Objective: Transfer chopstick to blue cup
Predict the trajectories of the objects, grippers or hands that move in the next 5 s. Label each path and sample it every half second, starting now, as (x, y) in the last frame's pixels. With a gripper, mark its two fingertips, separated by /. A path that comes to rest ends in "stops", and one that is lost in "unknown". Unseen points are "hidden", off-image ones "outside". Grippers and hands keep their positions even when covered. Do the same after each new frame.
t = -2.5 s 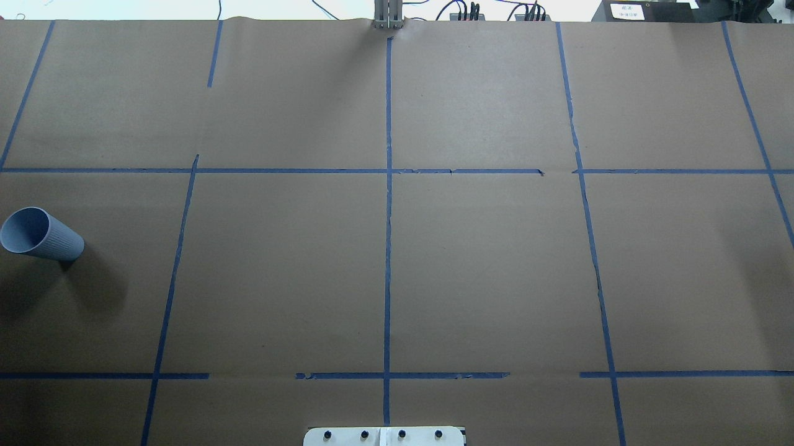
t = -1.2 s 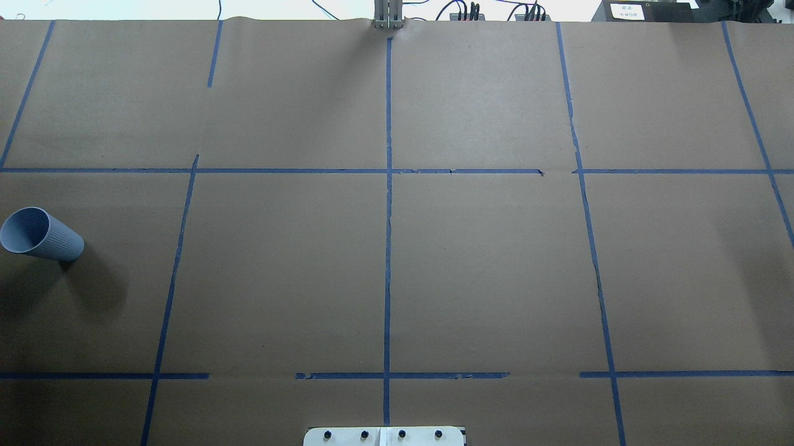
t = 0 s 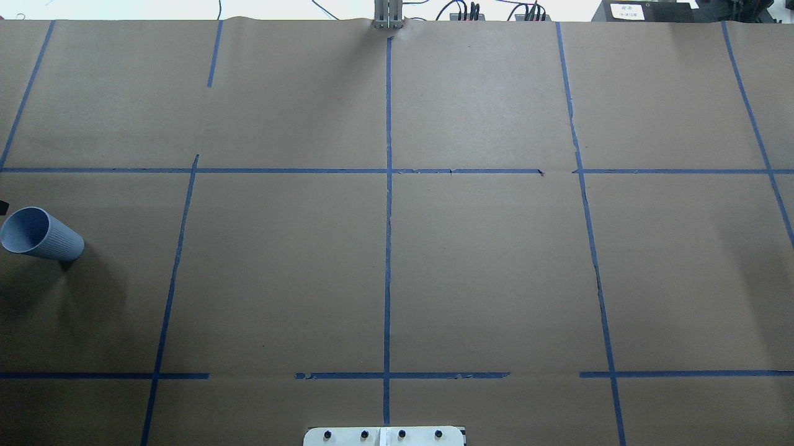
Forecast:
blue cup: (43, 235) (43, 235) (43, 235) (50, 230) (63, 220) (139, 217) (263, 220) (361, 233) (385, 240) stops
robot's left gripper: outside/(20, 212) (2, 223)/(44, 227) (13, 231)/(53, 236) (36, 235)/(50, 237) (52, 230)/(54, 230) (108, 211)/(110, 211) (255, 227)/(257, 226) (347, 238)/(349, 238) (370, 244)/(372, 244) (360, 245)/(386, 242) (310, 227)/(361, 225)

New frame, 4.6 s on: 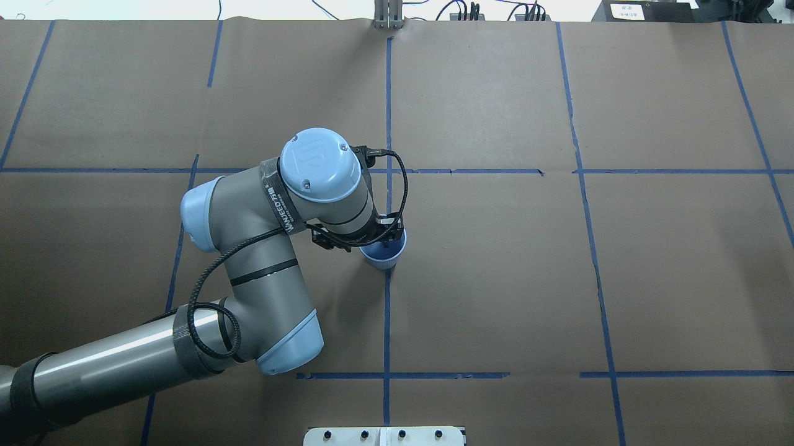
robot's left gripper: (358, 244)/(388, 240) (296, 223)/(348, 223) (151, 188)/(200, 202) outside/(14, 183) outside outside outside outside outside outside outside

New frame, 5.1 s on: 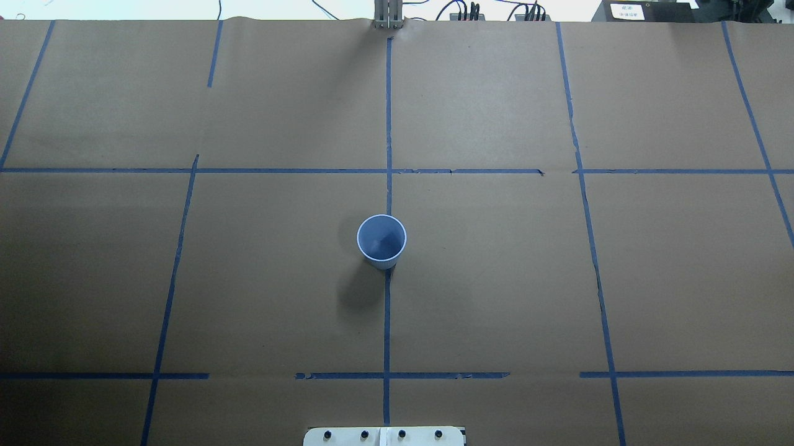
pink chopstick: hidden hidden hidden hidden (642, 177) (482, 186) (448, 199) (414, 211) (398, 217) stops
robot's right gripper: outside outside outside outside (647, 125)/(652, 126) (502, 135)/(507, 137) (436, 143)/(441, 146) (417, 163)/(422, 165) (410, 184)/(415, 186) (399, 183)/(415, 189) (387, 160)/(437, 180)

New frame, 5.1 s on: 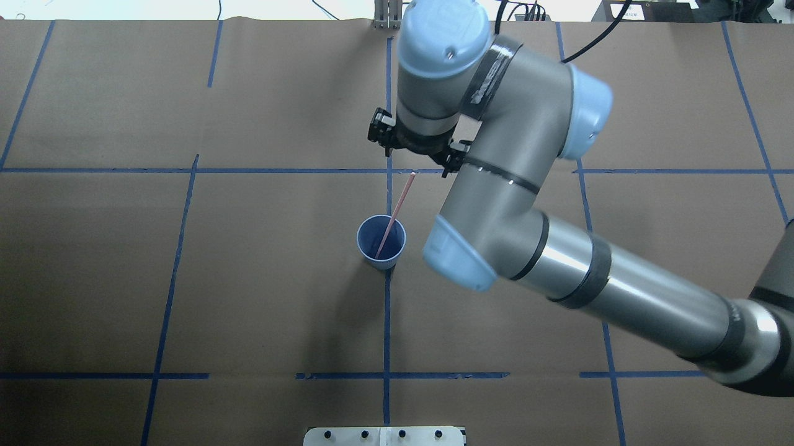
robot's right gripper: (393, 154)/(444, 173) (464, 124)/(517, 134) (584, 106)/(635, 106) (728, 130)/(775, 120) outside outside stops

